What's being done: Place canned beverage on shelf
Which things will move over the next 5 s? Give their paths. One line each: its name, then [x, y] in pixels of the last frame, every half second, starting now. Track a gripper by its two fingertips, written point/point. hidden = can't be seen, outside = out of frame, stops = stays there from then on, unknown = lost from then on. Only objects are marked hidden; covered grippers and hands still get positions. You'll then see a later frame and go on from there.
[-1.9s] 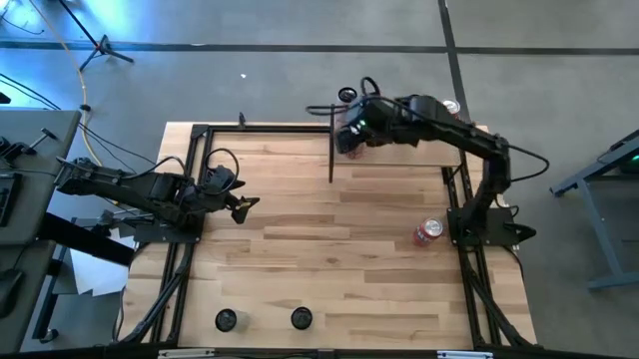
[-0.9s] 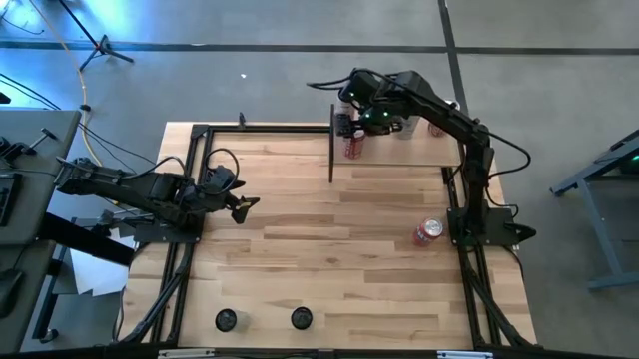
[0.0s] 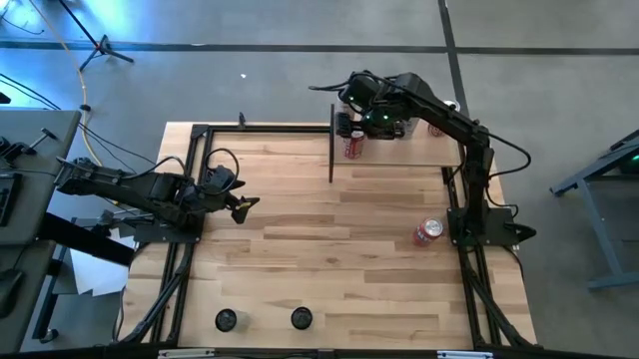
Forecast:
robot's right gripper: [345, 136]/[371, 138] [344, 131]/[371, 133] [344, 133]/[371, 134] [347, 135]/[365, 135] [344, 139]/[363, 135] [345, 141]/[361, 133] [346, 139]/[362, 130] [345, 139]/[362, 129] [345, 141]/[367, 129] [343, 145]/[368, 134] [344, 152]/[372, 149]

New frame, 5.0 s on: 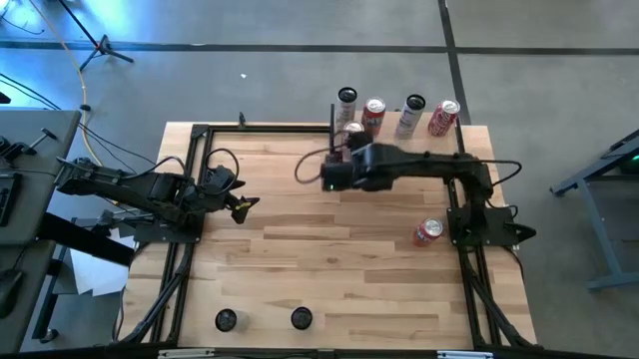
red soda can: [350, 140] [350, 140] [350, 140] [354, 135] [355, 135] [355, 135] [355, 135] [355, 134] [357, 132] [361, 131] [362, 131]
robot's right gripper: [344, 152]/[372, 149] [342, 150]/[368, 152] [347, 148]/[372, 152] [349, 142]/[374, 146] [351, 145]/[368, 149] [354, 156]/[359, 157] [349, 154]/[365, 156] [347, 143]/[372, 146] [351, 133]/[376, 139] [352, 133]/[376, 138] [356, 136]/[369, 139]

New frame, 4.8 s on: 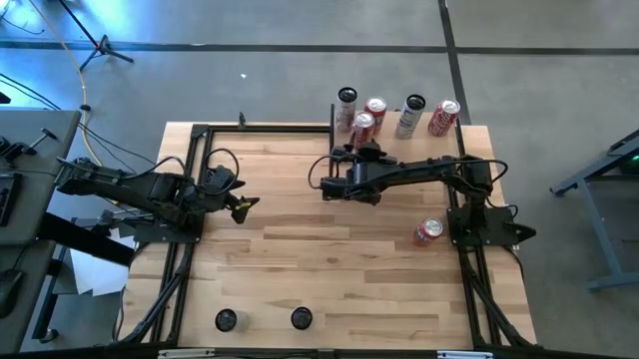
robot's right gripper: [355, 134]/[372, 138] [355, 145]/[364, 147] [359, 164]/[379, 164] [357, 155]/[380, 157] [355, 161]/[376, 162] [353, 154]/[378, 155] [349, 150]/[376, 152] [348, 140]/[374, 143] [349, 133]/[375, 135] [349, 129]/[376, 132] [349, 127]/[375, 130]

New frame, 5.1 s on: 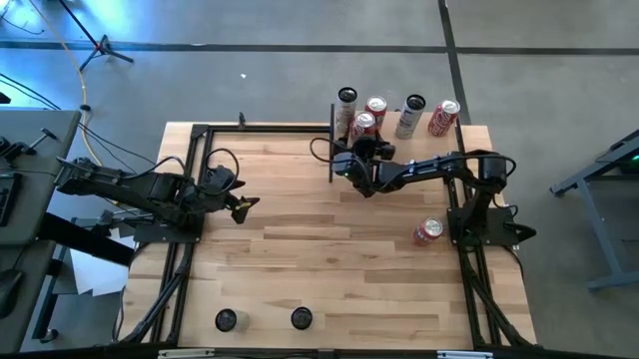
red soda can: [362, 131] [362, 131] [365, 135] [367, 139] [377, 141] [405, 143] [426, 150] [439, 152] [446, 149] [451, 145] [452, 144]
robot's right gripper: [349, 127]/[374, 129] [351, 127]/[371, 129] [350, 128]/[370, 130] [354, 135]/[375, 137] [366, 136]/[386, 138] [397, 139]/[418, 142] [414, 147]/[435, 149] [428, 148]/[448, 150] [435, 145]/[455, 148] [440, 140]/[461, 143] [440, 138]/[460, 143]

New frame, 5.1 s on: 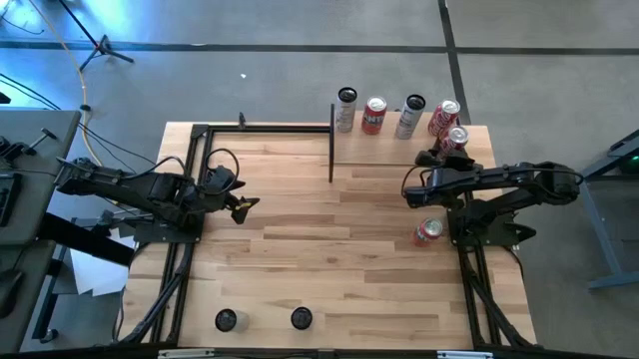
robot's right gripper: [440, 138]/[460, 143] [439, 138]/[458, 144] [436, 137]/[456, 142] [436, 137]/[458, 142] [434, 136]/[457, 143] [432, 135]/[457, 143] [432, 140]/[457, 148] [428, 153]/[454, 158] [430, 188]/[458, 192] [425, 223]/[452, 225] [411, 221]/[436, 225]

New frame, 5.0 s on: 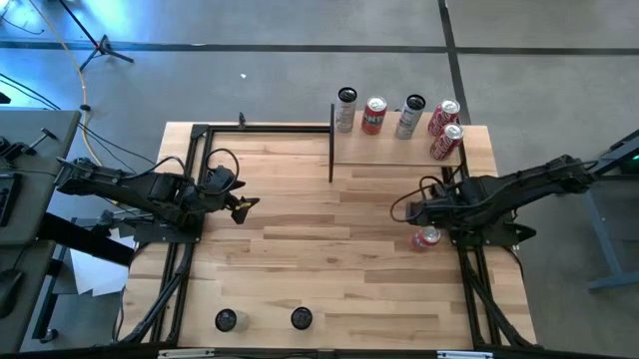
robot's right gripper: [411, 221]/[436, 225] [403, 200]/[426, 201] [376, 238]/[400, 232] [343, 287]/[364, 267] [313, 310]/[336, 290] [302, 327]/[323, 307] [296, 331]/[316, 309] [292, 329]/[310, 304] [293, 332]/[309, 307] [293, 320]/[307, 297] [298, 315]/[309, 298]

